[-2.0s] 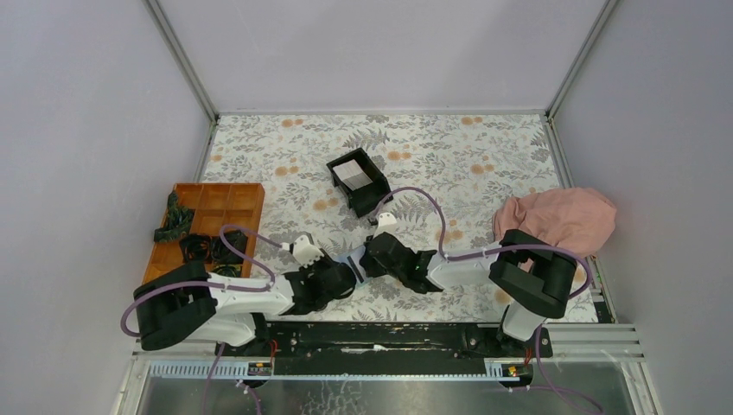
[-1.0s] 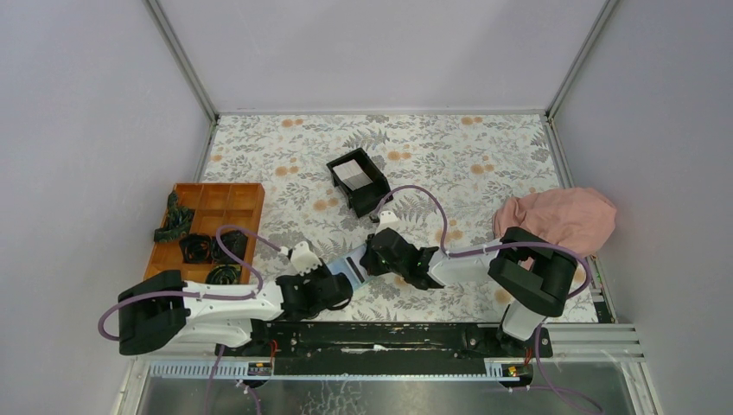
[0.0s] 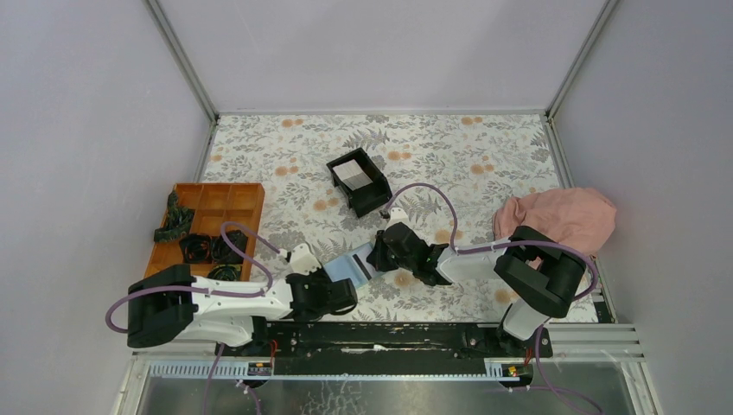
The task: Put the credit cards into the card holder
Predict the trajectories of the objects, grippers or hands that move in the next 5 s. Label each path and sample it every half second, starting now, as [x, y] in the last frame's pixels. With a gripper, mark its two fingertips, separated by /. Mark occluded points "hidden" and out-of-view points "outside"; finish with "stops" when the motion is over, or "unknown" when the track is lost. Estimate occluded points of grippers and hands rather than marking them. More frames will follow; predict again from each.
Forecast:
light blue card holder: [357, 264] [367, 257] [379, 253] [389, 251] [391, 252] stops
pale card with black stripe: [369, 263] [379, 256] [390, 252] [399, 253] [403, 253] [408, 252] [408, 252] stops
robot's left gripper: [327, 284]/[331, 282] [335, 275]/[338, 273] [346, 259]/[348, 258] [353, 255]/[355, 254] [356, 255]/[358, 254] [360, 254]/[360, 254] stops
robot's right gripper: [372, 259]/[372, 259] [380, 253]/[380, 253] [392, 247]/[392, 247] [398, 247]/[398, 247] [401, 249]/[401, 249] [404, 247]/[404, 247] [403, 244]/[403, 244] stops

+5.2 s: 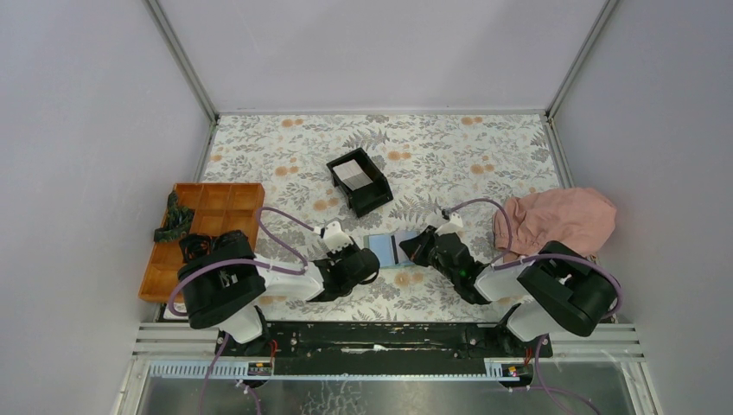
pale card with black stripe: [404, 248] [402, 248] [402, 248] [402, 248] [402, 248] [397, 248] [394, 248] [390, 247] [381, 244] [383, 249] [385, 252]
robot's right gripper: [402, 242]/[402, 242] [399, 243]/[399, 243] [400, 244]/[400, 244] [400, 244]/[400, 244] [399, 244]/[399, 244] [395, 245]/[397, 245] [387, 248]/[396, 248] [381, 247]/[393, 248] [372, 240]/[386, 240] [377, 249]/[392, 248] [385, 255]/[400, 253]

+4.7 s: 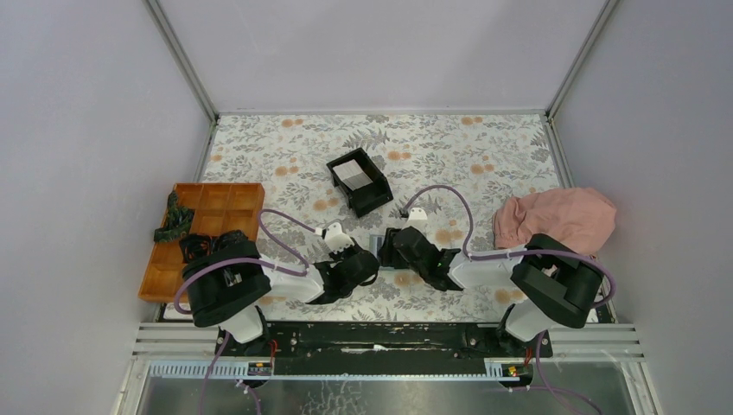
robot's left gripper: [368, 256]/[368, 256] [368, 257]/[368, 257] [368, 257]/[368, 257] [368, 258]/[368, 257] [368, 257]/[368, 257] [354, 261]/[365, 257] [315, 252]/[344, 242] [298, 221]/[329, 212] [299, 210]/[329, 201] stops
robot's right gripper: [380, 252]/[394, 251] [387, 255]/[402, 253] [389, 250]/[397, 249] [388, 249]/[395, 249] [386, 248]/[394, 247] [386, 239]/[399, 236] [384, 217]/[404, 210] [349, 179]/[377, 165] [348, 164]/[370, 154] [347, 173]/[366, 165] [349, 170]/[364, 167]

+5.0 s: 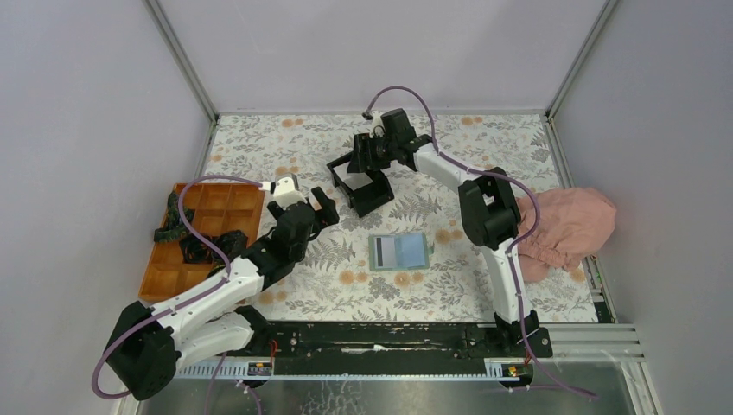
robot's right gripper: [349, 170]/[363, 167] [352, 169]/[361, 168] [353, 169]/[359, 169] [355, 168]/[359, 168] [359, 157]/[361, 157] [354, 165]/[367, 162] stops

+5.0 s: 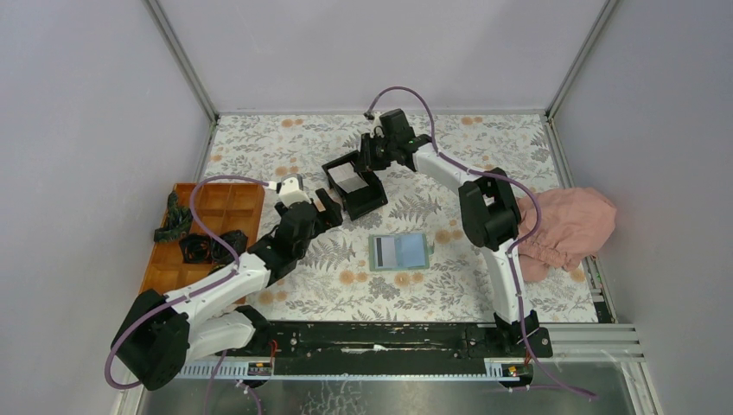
gold card with black stripe: [362, 174] [363, 173] [365, 171] [366, 170] [380, 187] [390, 244] [386, 253] [387, 257] [389, 258] [388, 245] [394, 245]
robot's left gripper: [312, 212]/[338, 204] [312, 212]/[338, 204] [312, 212]/[338, 204] [311, 206]/[336, 197] [327, 196]/[351, 198] [366, 223]/[377, 234] [374, 242]/[380, 251] [379, 249]/[382, 254] [383, 256]/[383, 256] [382, 242]/[382, 242] [392, 246]/[392, 246]
robot's right gripper: [355, 170]/[358, 169] [358, 168]/[361, 167] [366, 165]/[366, 165] [368, 163]/[368, 163] [385, 181]/[385, 181] [398, 236]/[398, 236] [393, 245]/[393, 245] [392, 246]/[392, 246] [394, 244]/[394, 244] [397, 229]/[406, 226] [418, 230]/[418, 230]

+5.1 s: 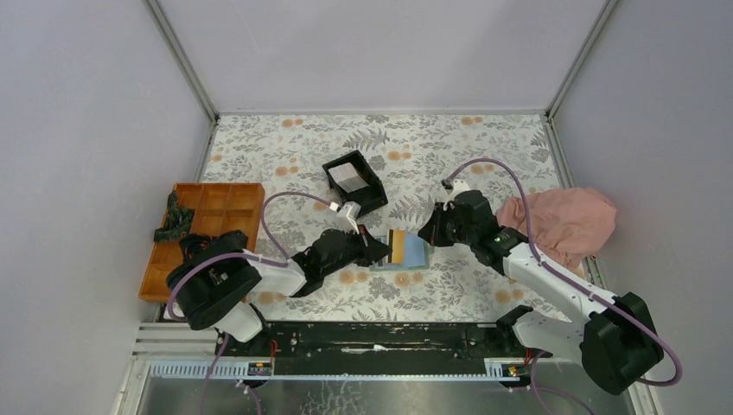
robot's right gripper: [419, 233]/[419, 233] [420, 240]/[420, 240] [420, 246]/[420, 246] [420, 247]/[420, 247] [420, 248]/[420, 248] [420, 250]/[420, 250] [419, 248]/[419, 248] [418, 248]/[418, 248] [422, 246]/[423, 246] [434, 243]/[437, 243] [435, 243]/[435, 243]

